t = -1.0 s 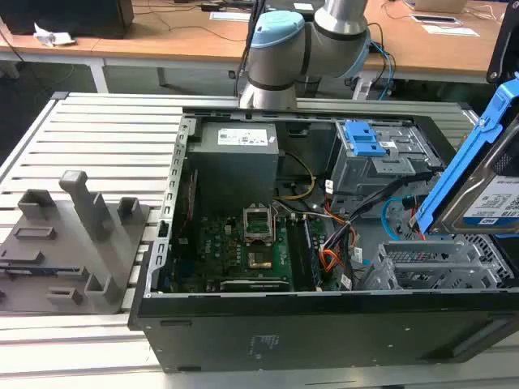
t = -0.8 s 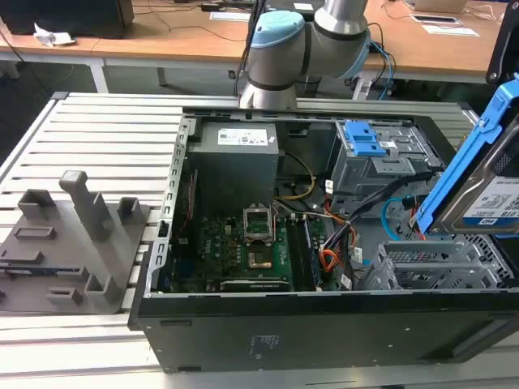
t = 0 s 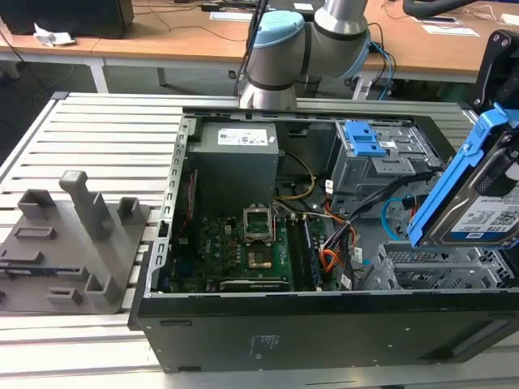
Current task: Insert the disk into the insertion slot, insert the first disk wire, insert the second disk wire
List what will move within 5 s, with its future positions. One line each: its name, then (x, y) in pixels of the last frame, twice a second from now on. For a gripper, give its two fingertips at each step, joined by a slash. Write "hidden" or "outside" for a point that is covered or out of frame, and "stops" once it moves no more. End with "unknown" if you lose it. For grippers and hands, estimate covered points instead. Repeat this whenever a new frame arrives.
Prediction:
hard disk in blue caddy: (491, 182) (485, 187) (479, 193) (472, 198) (466, 204) (460, 209) (452, 219) (447, 226) (440, 237) (428, 258) (423, 267)
gripper: (471, 167)/(487, 189) (464, 178)/(479, 199) (455, 190)/(469, 211) (445, 188)/(458, 208) (441, 190)/(454, 210) (437, 195)/(449, 215) (430, 205)/(442, 224) (425, 213)/(436, 233) (423, 216)/(433, 236) (422, 213)/(435, 238) (425, 221)/(431, 231)

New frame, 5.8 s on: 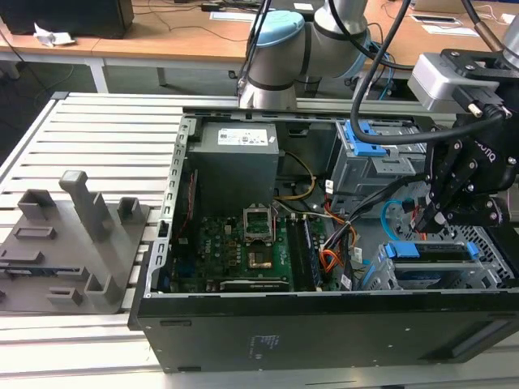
gripper: (428, 226)/(428, 226) (435, 225)/(435, 226) (445, 223)/(446, 223) (435, 197)/(435, 198) (430, 185)/(430, 185) (430, 185)/(430, 186) (427, 180)/(434, 191) (427, 182)/(433, 194) (424, 189)/(429, 200) (425, 194)/(431, 205) (427, 198)/(429, 201)

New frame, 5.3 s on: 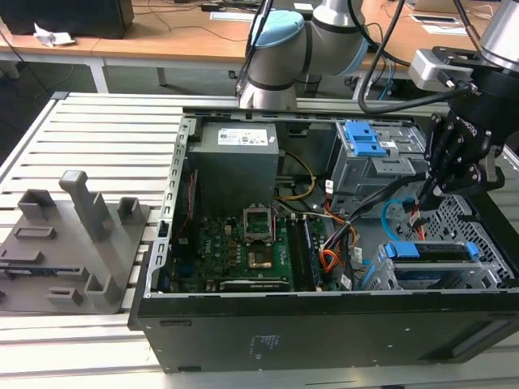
multicolored power cable: (420, 217) (421, 220) (424, 225) (427, 228) (428, 229) (429, 230) (430, 231) stops
gripper: (427, 198)/(429, 201) (430, 202)/(431, 205) (437, 214)/(439, 217) (443, 220)/(445, 224) (447, 228)/(449, 232) (450, 232)/(452, 236) (450, 233)/(452, 237) (448, 234)/(451, 238) (448, 237)/(450, 241) (449, 238)/(452, 242) (449, 235)/(454, 244)

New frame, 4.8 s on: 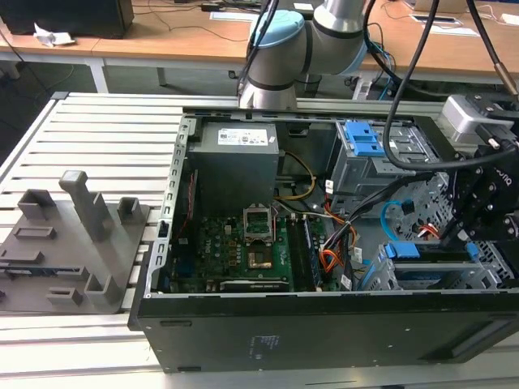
gripper: (450, 238)/(452, 242) (452, 232)/(457, 241) (459, 223)/(465, 232) (462, 219)/(467, 228) (462, 219)/(468, 228) (459, 212)/(472, 234) (456, 203)/(480, 240) (458, 209)/(475, 236) (462, 218)/(469, 228) (465, 222)/(465, 223) (439, 224)/(439, 224)

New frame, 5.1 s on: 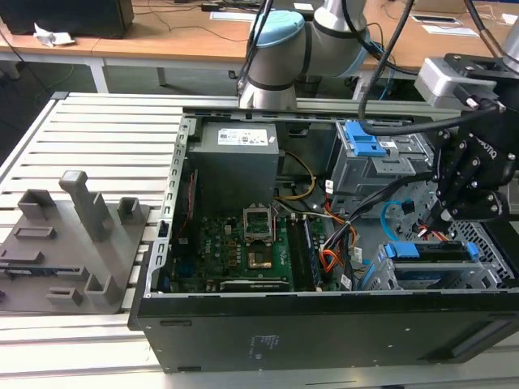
gripper: (435, 224)/(435, 224) (410, 225)/(410, 225) (409, 225)/(409, 225) (408, 225)/(409, 225) (408, 225)/(408, 225) (406, 220)/(410, 231) (405, 218)/(411, 232) (401, 216)/(408, 229) (394, 202)/(400, 215) (392, 197)/(398, 209) (400, 197)/(407, 209)

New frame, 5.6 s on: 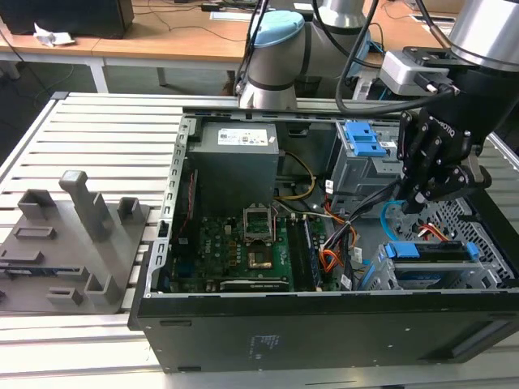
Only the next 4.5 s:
blue SATA data cable: (392, 216) (393, 216) (394, 218) (396, 221) (397, 222) (398, 223) (399, 224) (400, 225) stops
gripper: (404, 198)/(412, 209) (407, 202)/(409, 205) (408, 204)/(410, 207) (413, 214)/(415, 217) (416, 219)/(418, 222) (414, 219)/(416, 222) (416, 222)/(418, 226) (420, 223)/(422, 227) (423, 228)/(425, 231) (426, 229)/(428, 233)

